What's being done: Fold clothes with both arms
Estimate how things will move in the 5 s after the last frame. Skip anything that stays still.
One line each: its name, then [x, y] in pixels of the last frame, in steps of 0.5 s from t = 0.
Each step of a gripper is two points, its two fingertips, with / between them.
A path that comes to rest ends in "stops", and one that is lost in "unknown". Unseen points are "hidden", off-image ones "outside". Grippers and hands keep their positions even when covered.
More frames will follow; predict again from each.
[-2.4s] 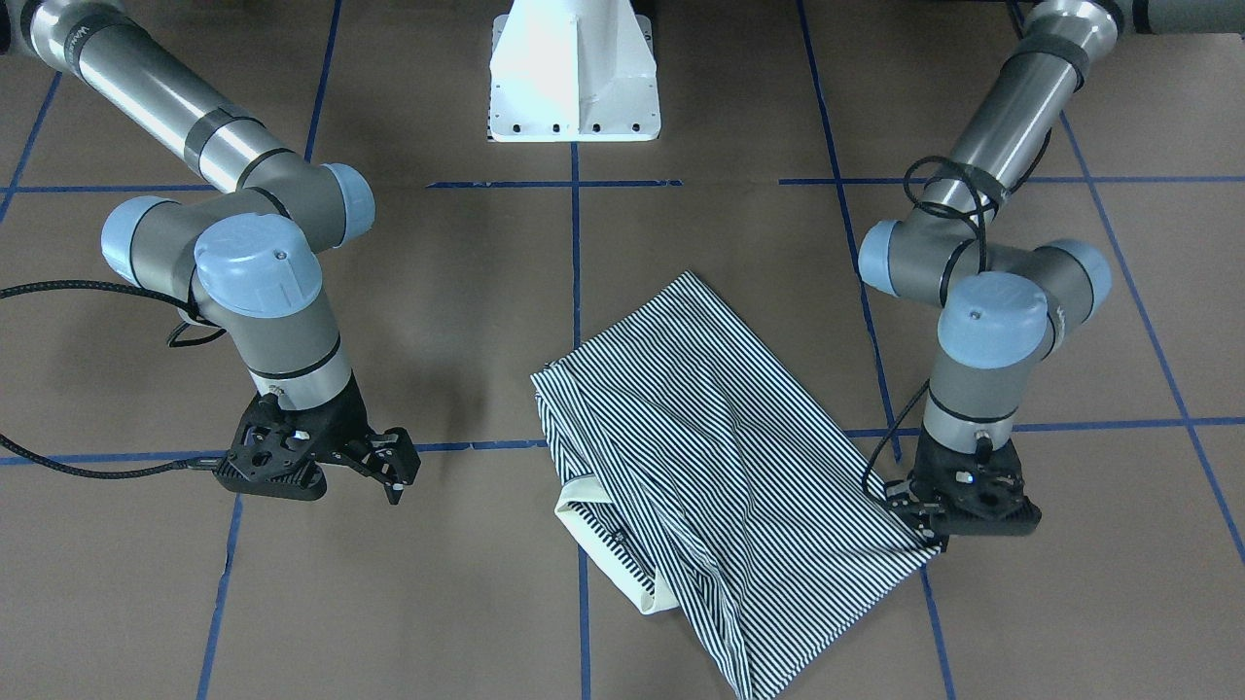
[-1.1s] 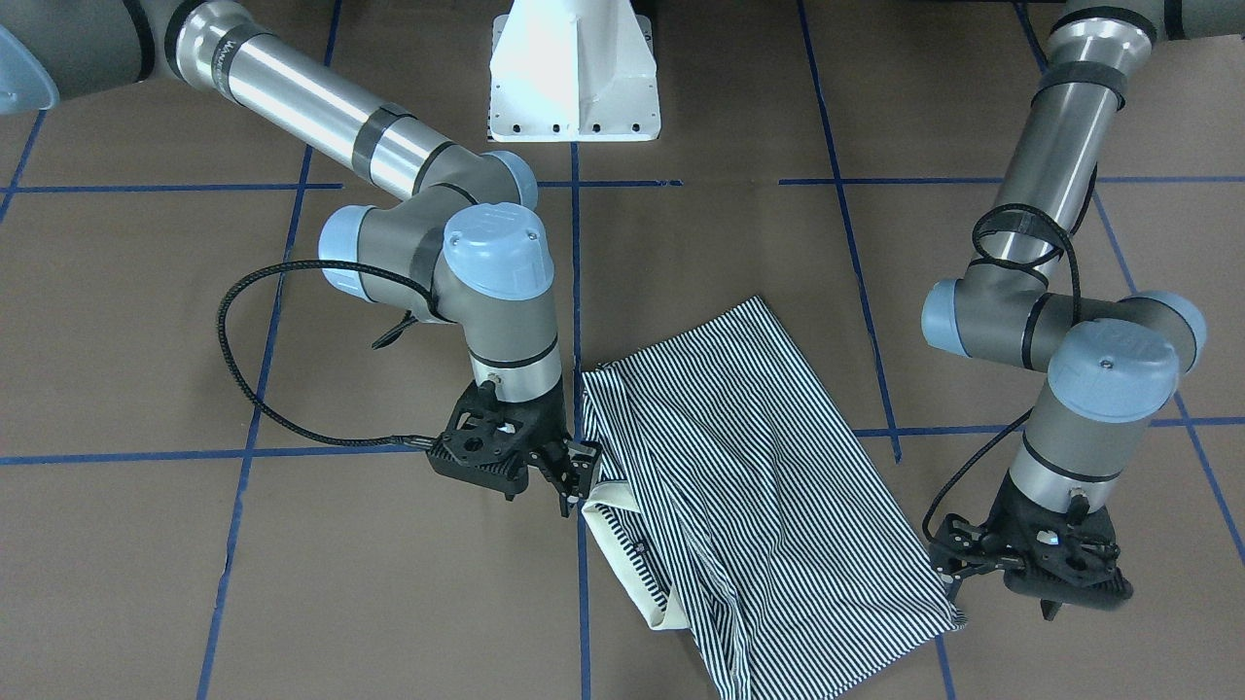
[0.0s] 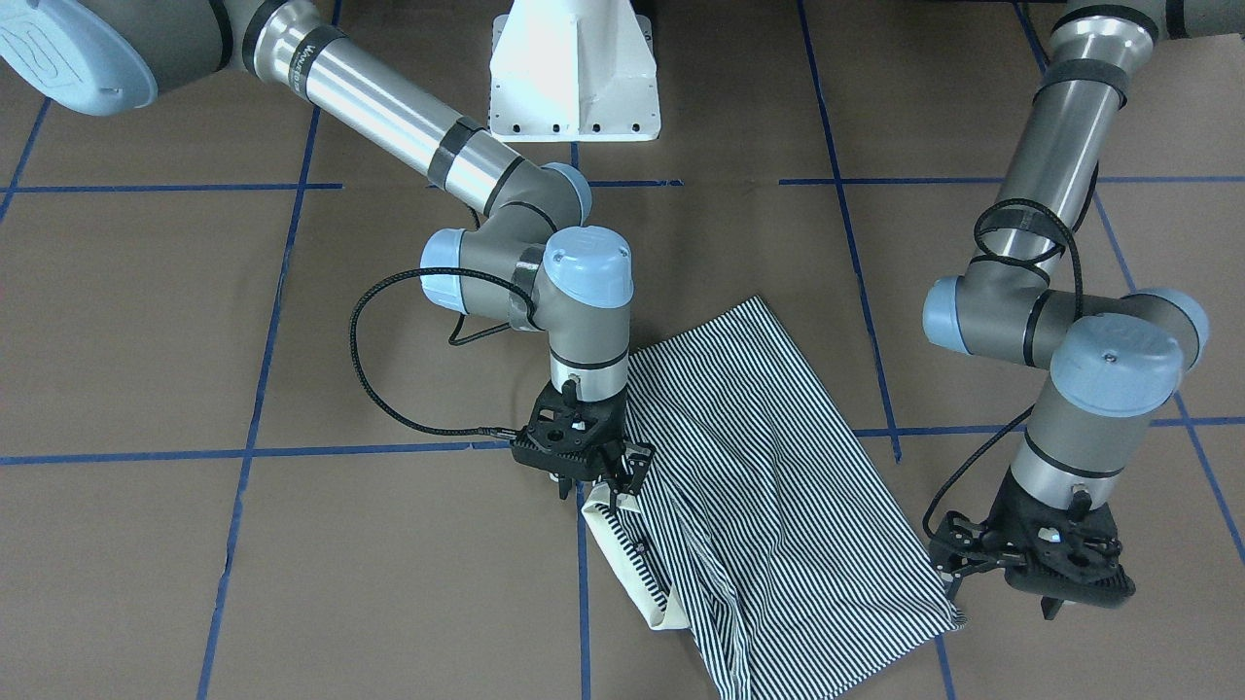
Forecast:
striped shirt with white collar: [761, 506] [761, 506] [761, 506] [748, 500] [702, 481] [640, 453] [601, 436] stops
robot's right gripper: [616, 509]/[570, 496] [619, 509]/[574, 497] [610, 507]/[601, 505] [606, 495]/[603, 494] [536, 426]/[532, 425] [470, 372]/[466, 372] [485, 345]/[442, 344] [531, 281]/[463, 290] [546, 260]/[498, 273] [535, 267]/[514, 274] [528, 269]/[525, 270]

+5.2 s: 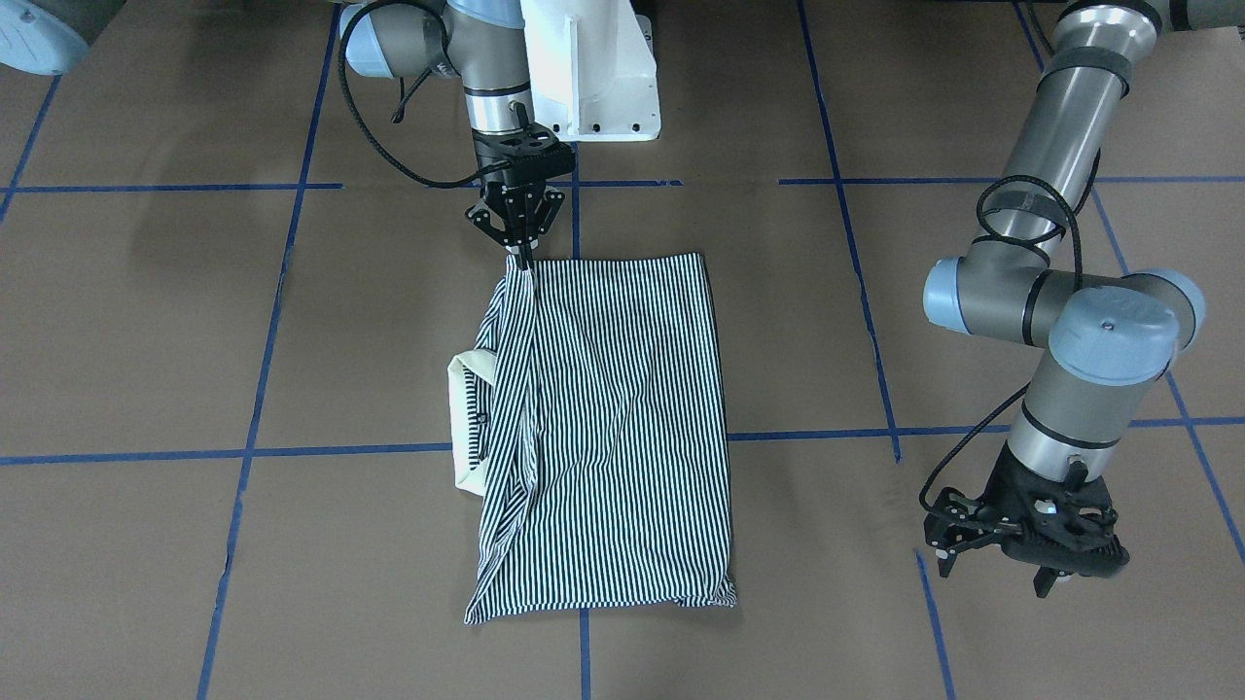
robot's left gripper: [1032, 593]/[944, 573] [1032, 593]/[943, 573] [1032, 593]/[943, 573] [1031, 593]/[943, 573] [1020, 589]/[932, 569] [1010, 586]/[923, 566] [1005, 584]/[919, 564] [1006, 583]/[919, 564] [1006, 583]/[920, 564] [1005, 583]/[919, 564] [949, 534]/[869, 515]
robot's right gripper: [527, 269]/[526, 269] [487, 266]/[485, 266] [461, 256]/[459, 257] [491, 235]/[448, 242] [505, 276]/[434, 286] [535, 368]/[461, 373] [542, 401]/[470, 403] [522, 407]/[452, 409] [477, 422]/[405, 427] [391, 429]/[313, 440] [419, 349]/[338, 361]

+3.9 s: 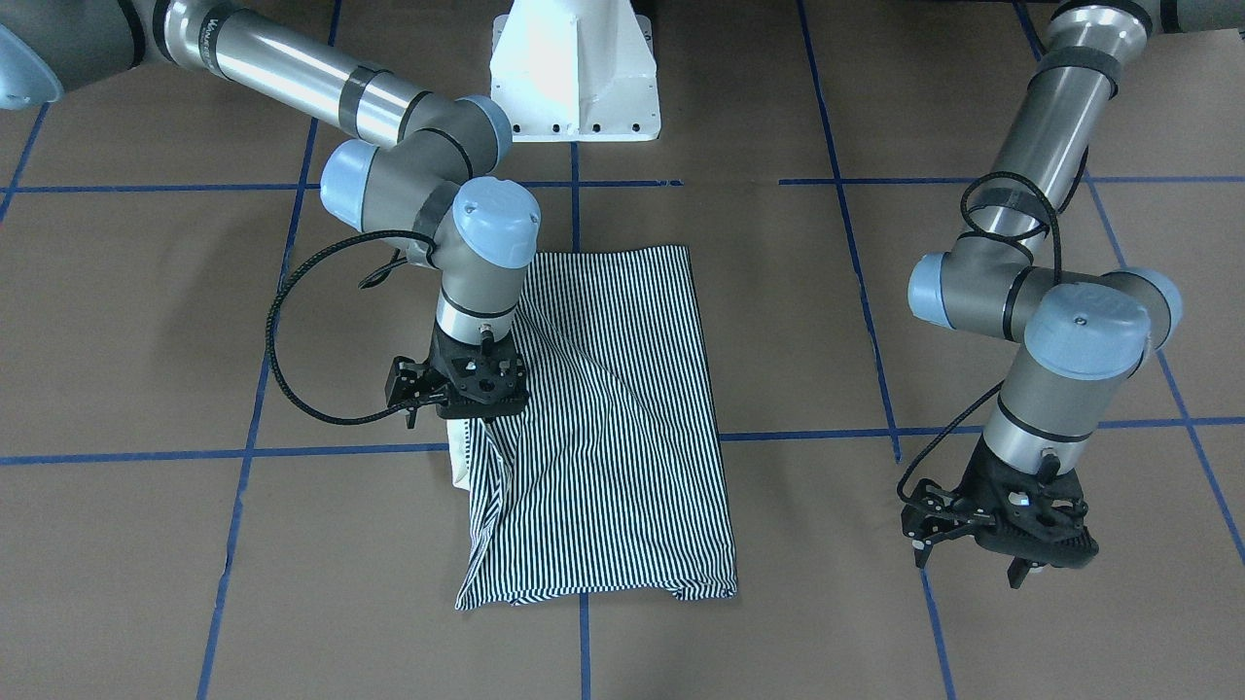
robot's left gripper: [1006, 583]/[920, 564] [1006, 583]/[920, 564] [959, 547]/[878, 528] [832, 372]/[767, 353] [733, 265]/[679, 257] [684, 250]/[648, 252] [684, 254]/[651, 257] [691, 258]/[657, 261] [690, 260]/[657, 264] [682, 263]/[660, 265] [671, 263]/[669, 263]
robot's right gripper: [486, 419]/[414, 424] [395, 432]/[318, 442] [416, 361]/[335, 372] [440, 293]/[370, 300] [451, 291]/[389, 292] [453, 291]/[391, 291] [456, 290]/[394, 290] stops

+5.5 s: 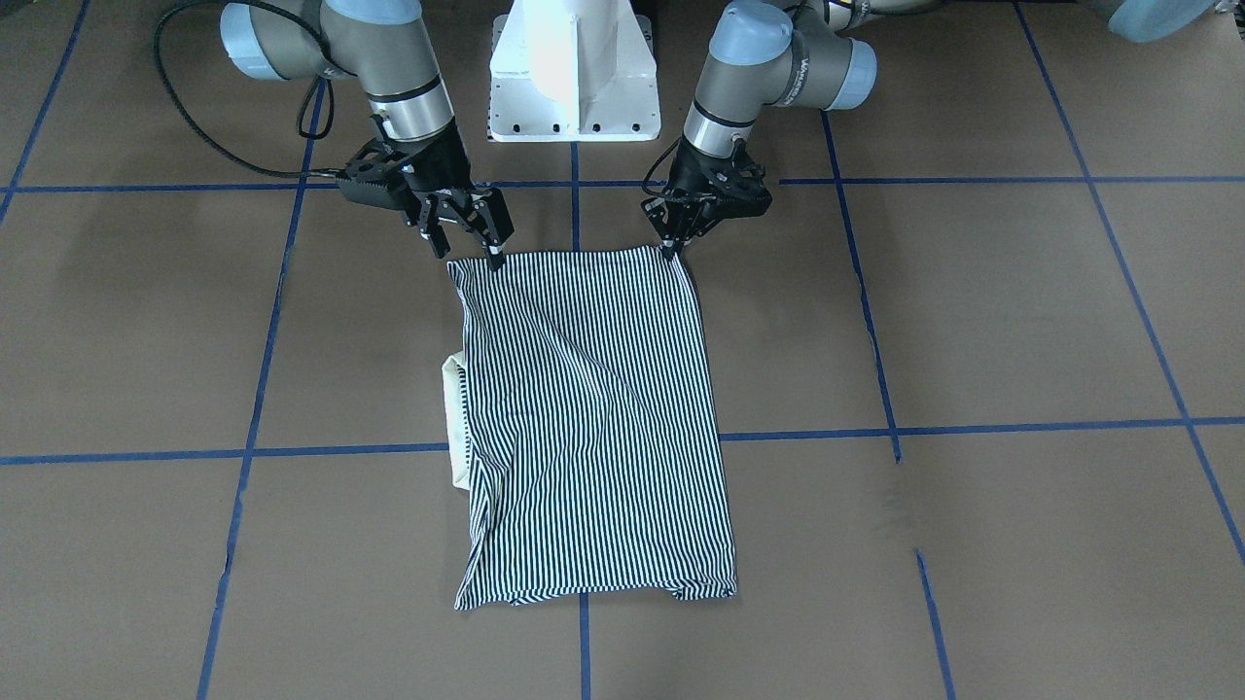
striped shirt with white collar: [591, 426] [591, 426] [591, 426] [591, 426] [591, 426] [591, 426] [591, 426] [591, 426] [591, 426] [589, 379] [587, 323]
robot's left gripper: [668, 260]/[666, 260] [668, 260]/[666, 260] [666, 258]/[664, 258] [665, 257]/[663, 257] [664, 257]/[662, 257] [665, 257]/[663, 257] [665, 257]/[663, 257] [665, 257]/[663, 257] [665, 257]/[663, 257] [658, 234]/[656, 234] [671, 128]/[669, 128]
robot's right gripper: [498, 267]/[448, 256] [518, 252]/[475, 237] [528, 264]/[485, 247] [525, 276]/[483, 257] [524, 284]/[484, 265] [527, 286]/[487, 267] [525, 284]/[492, 269] [515, 282]/[500, 275] [508, 278]/[507, 277] [511, 262]/[510, 261] [481, 167]/[479, 167]

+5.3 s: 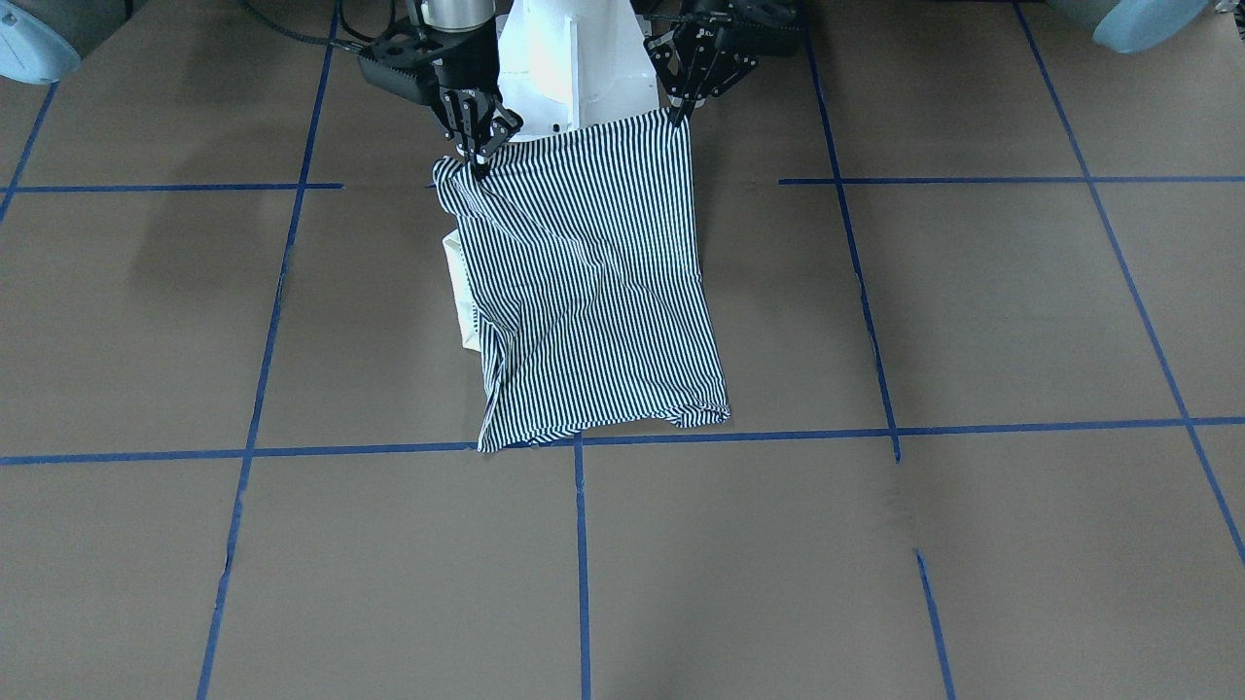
striped shirt with white collar: [586, 284] [589, 310] [592, 337] [595, 363] [595, 366] [595, 366] [595, 366] [595, 375] [595, 385] stops
robot's left gripper: [677, 132]/[675, 132] [699, 231]/[697, 231] [716, 326]/[714, 326] [722, 384]/[720, 384] [724, 393]/[722, 394] [756, 395]/[704, 393] [776, 393]/[704, 387] [777, 393]/[706, 387] [776, 392]/[705, 386] [776, 397]/[705, 394] [769, 421]/[699, 421]
robot's right gripper: [482, 181]/[480, 180] [507, 260]/[505, 260] [537, 365]/[536, 364] [534, 413]/[532, 412] [532, 426]/[530, 425] [570, 411]/[538, 401] [607, 372]/[538, 367] [587, 394]/[518, 391] [554, 462]/[481, 454] [520, 526]/[437, 513] [507, 522]/[421, 512]

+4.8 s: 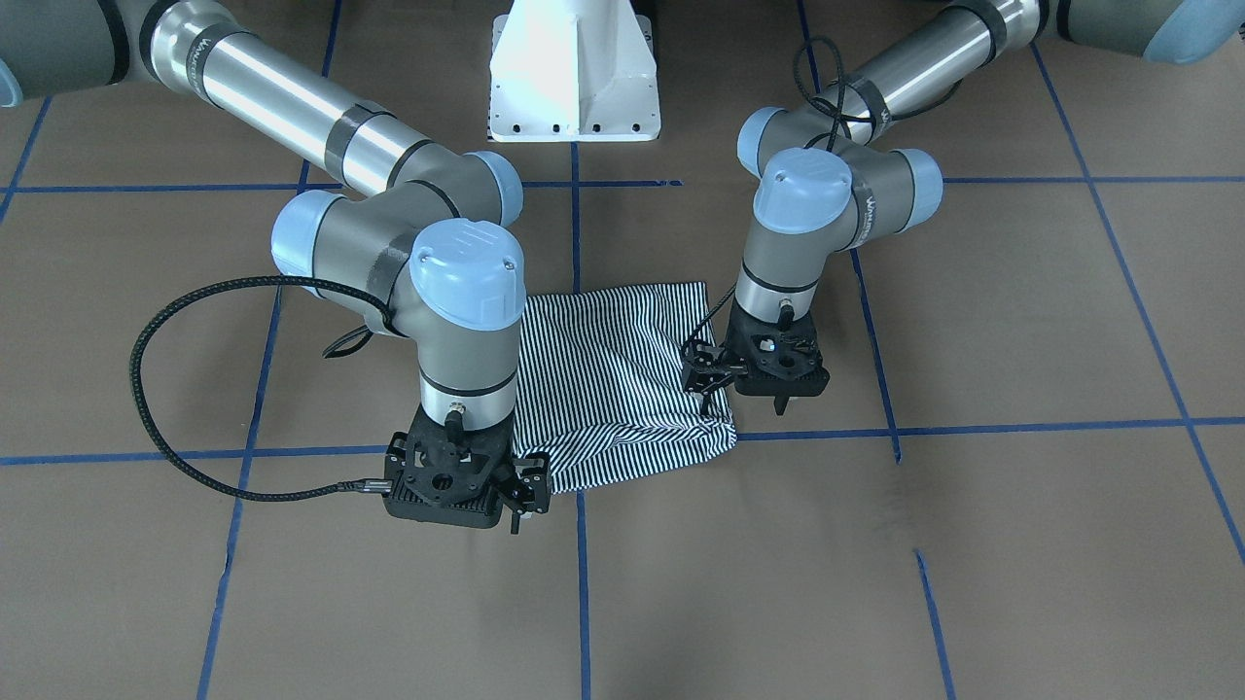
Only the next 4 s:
robot's left gripper: [773, 412]/[704, 411] [774, 434]/[705, 435] [810, 459]/[739, 460] [847, 472]/[769, 460] [849, 469]/[771, 454] [849, 468]/[771, 453] [849, 468]/[771, 453] [849, 467]/[771, 453] [930, 453]/[849, 430]
robot's right gripper: [514, 527]/[428, 516] [500, 517]/[414, 507] [494, 511]/[409, 502] [521, 428]/[439, 424] [543, 309]/[471, 307] [540, 305]/[472, 301] [532, 322]/[466, 318] [537, 321]/[466, 319] [415, 339]/[327, 344]

